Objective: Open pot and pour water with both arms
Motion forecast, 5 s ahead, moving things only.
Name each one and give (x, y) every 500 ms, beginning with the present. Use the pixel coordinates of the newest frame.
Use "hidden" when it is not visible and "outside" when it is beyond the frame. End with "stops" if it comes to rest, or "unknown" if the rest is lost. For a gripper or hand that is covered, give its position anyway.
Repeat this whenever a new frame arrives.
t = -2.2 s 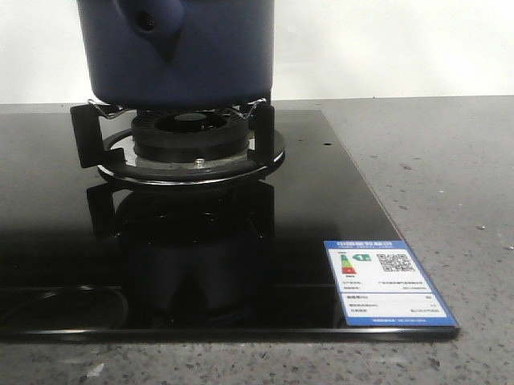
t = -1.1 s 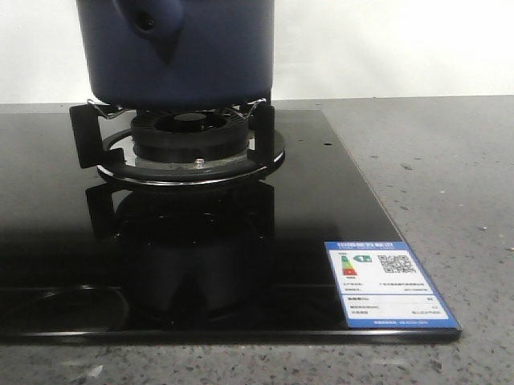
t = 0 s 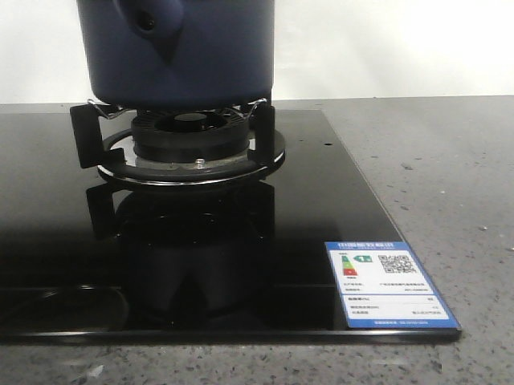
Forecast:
light blue bowl: hidden hidden hidden (458, 22) (467, 64) (476, 106) (479, 116) stops

